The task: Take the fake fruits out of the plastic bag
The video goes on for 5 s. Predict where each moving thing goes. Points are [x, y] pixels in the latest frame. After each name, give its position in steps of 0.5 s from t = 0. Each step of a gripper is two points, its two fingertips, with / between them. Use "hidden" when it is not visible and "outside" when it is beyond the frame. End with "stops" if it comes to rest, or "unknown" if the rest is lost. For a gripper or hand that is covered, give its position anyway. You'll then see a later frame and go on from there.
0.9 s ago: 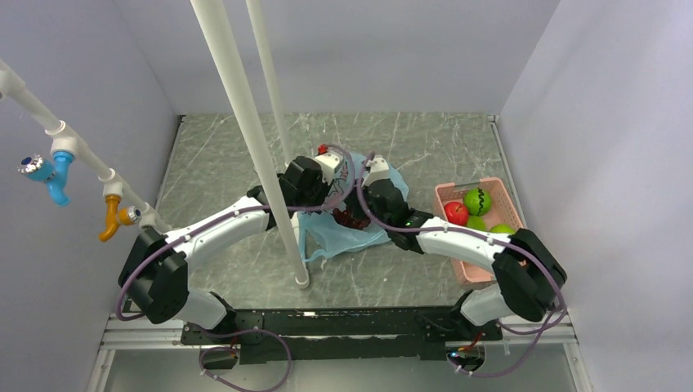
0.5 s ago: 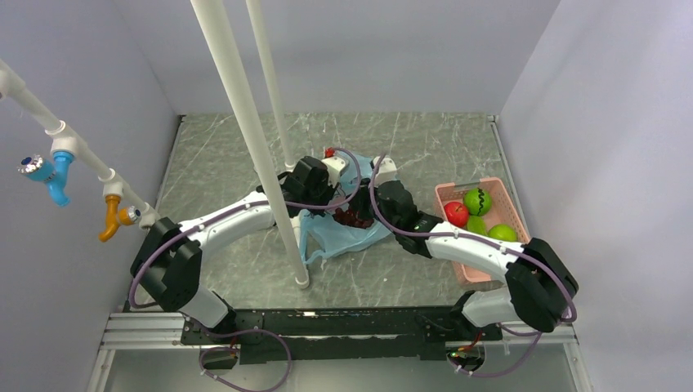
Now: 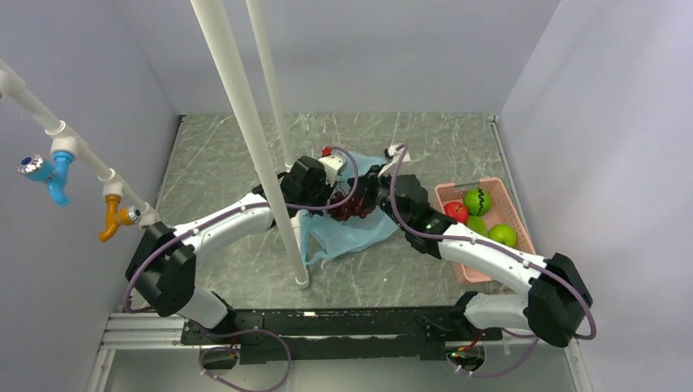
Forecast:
bunch of dark red grapes: [349, 206] [352, 201] [404, 200] [448, 196] [487, 205] [477, 216] [479, 226] [483, 230] stops
robot's left gripper: [326, 201]/[326, 201] [321, 194]/[321, 194] [316, 191]/[316, 191] [319, 191]/[326, 195] [309, 182]/[331, 194] [291, 173]/[316, 185] [284, 170]/[311, 181] [265, 170]/[293, 175] [224, 198]/[252, 198] [188, 224]/[214, 234] [189, 229]/[213, 236]
robot's right gripper: [351, 179]/[352, 179] [360, 171]/[360, 171] [417, 171]/[418, 171] [477, 171]/[478, 172] [512, 183]/[513, 183] [495, 204]/[506, 218] [473, 177]/[497, 196] [401, 184]/[433, 189] [409, 188]/[442, 188] [465, 185]/[500, 187] [476, 191]/[510, 194]

